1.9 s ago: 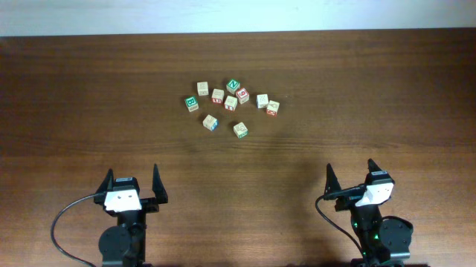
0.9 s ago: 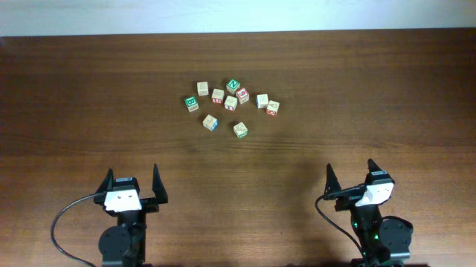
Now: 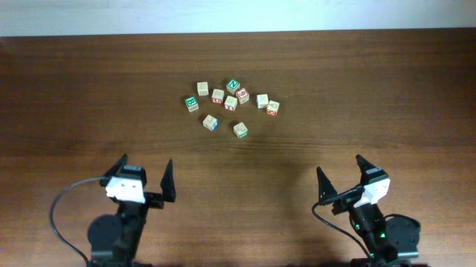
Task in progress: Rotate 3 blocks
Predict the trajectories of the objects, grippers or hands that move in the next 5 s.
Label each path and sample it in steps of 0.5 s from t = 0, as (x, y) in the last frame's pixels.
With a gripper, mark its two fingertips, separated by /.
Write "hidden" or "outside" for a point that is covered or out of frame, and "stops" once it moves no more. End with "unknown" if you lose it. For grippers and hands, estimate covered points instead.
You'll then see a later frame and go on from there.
wooden block with red and blue letters: (273, 108) (273, 108) (273, 108) (273, 108) (272, 108) (273, 111) (275, 115) (267, 139) (260, 164) (258, 168) (258, 168)
wooden block with green markings: (240, 130) (240, 130) (240, 130) (240, 130) (240, 130) (240, 130) (240, 130) hidden hidden (241, 136) (241, 159)
robot's left gripper: (127, 156)/(170, 161) (147, 92)/(184, 96) (146, 85)/(184, 88) stops
robot's right gripper: (320, 170)/(356, 157) (306, 94)/(337, 90) (261, 86)/(286, 91) (261, 100)/(278, 103) (264, 101)/(276, 103) (267, 109)/(282, 111) (269, 110)/(277, 110) (258, 166)/(266, 165) (245, 160)/(262, 157) (232, 128)/(243, 125) (236, 156)/(242, 156)

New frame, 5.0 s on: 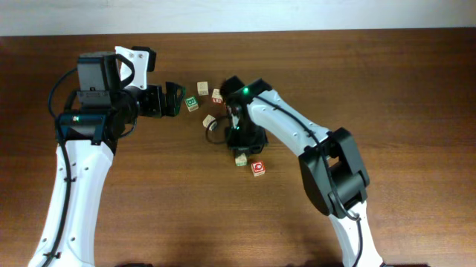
wooden block with green markings: (241, 159) (242, 171) (247, 170) stops
wooden block with blue side: (210, 122) (210, 122) (210, 122) (211, 123) (212, 124) hidden hidden (230, 165) (232, 173) stops
robot's right gripper: (236, 156)/(242, 156) (237, 169)/(244, 168) (239, 165)/(255, 162) (199, 109)/(220, 114) (206, 125)/(218, 128) (216, 171)/(231, 170) (221, 153)/(236, 149) (227, 161)/(235, 159) (226, 178)/(239, 174) (238, 142)/(252, 139) (286, 137)/(303, 135)

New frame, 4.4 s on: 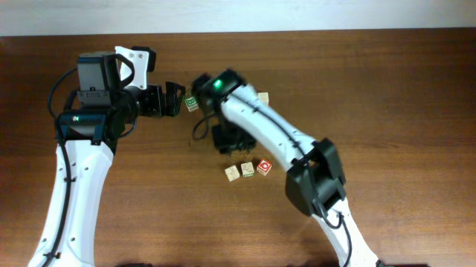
wooden block with red and blue letters: (264, 168) (262, 167) (261, 166) (260, 165) (251, 169) hidden hidden hidden hidden hidden hidden
robot's right gripper: (231, 156)/(246, 153) (298, 136)/(318, 133) (277, 159)/(287, 160) (266, 161)/(275, 162) (258, 169)/(267, 167) (233, 187)/(245, 184) (235, 189)/(237, 189) (234, 185)/(236, 185) (236, 188)/(238, 187) (231, 185)/(231, 185) (231, 184)/(231, 184)

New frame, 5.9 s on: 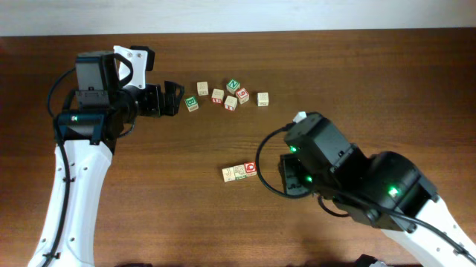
robot's left gripper: (146, 84)/(183, 88) (135, 83)/(174, 85) (140, 106)/(178, 107) (140, 129)/(182, 132) (186, 137)/(186, 137) (206, 157)/(206, 157) (214, 168)/(214, 168) (214, 170)/(214, 170) stops
robot's right gripper: (284, 172)/(302, 168) (285, 180)/(304, 176) (297, 186)/(317, 181) (297, 180)/(320, 176) (289, 150)/(296, 149) (277, 156)/(280, 156) (265, 161)/(268, 161) (265, 161)/(267, 161) (265, 161)/(267, 161) (259, 161)/(261, 161) (253, 167)/(255, 167)

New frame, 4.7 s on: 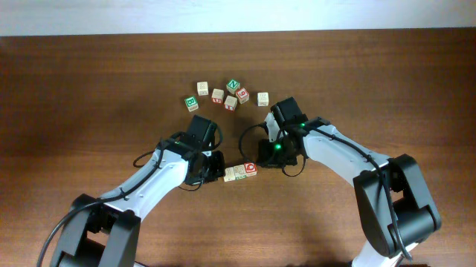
wooden block with green markings: (239, 172) (237, 173) (236, 173) (238, 173) (238, 173) (239, 173) (240, 173) (240, 173) (243, 174) (250, 174) (257, 174)
robot's right gripper: (257, 162)/(258, 162) (255, 171)/(257, 171) (256, 169)/(256, 169) (256, 173)/(256, 173) (259, 169)/(259, 169) (259, 169)/(259, 169) (259, 169)/(259, 169) (257, 168)/(257, 168) (251, 168)/(251, 168) (243, 172)/(243, 172) (257, 169)/(257, 169)

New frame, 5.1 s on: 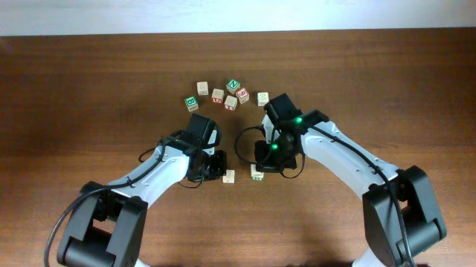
wooden block with red and blue letters: (257, 170) (254, 170) (241, 173) (241, 177) (240, 177) stops
robot's right gripper: (257, 169)/(257, 169) (261, 168)/(261, 168) (245, 157)/(245, 157) (242, 167)/(242, 167) (239, 168)/(239, 168) (266, 163)/(267, 163) (272, 172)/(272, 172) (271, 171)/(271, 171) (268, 174)/(268, 174) (259, 169)/(260, 169) (254, 175)/(254, 175)

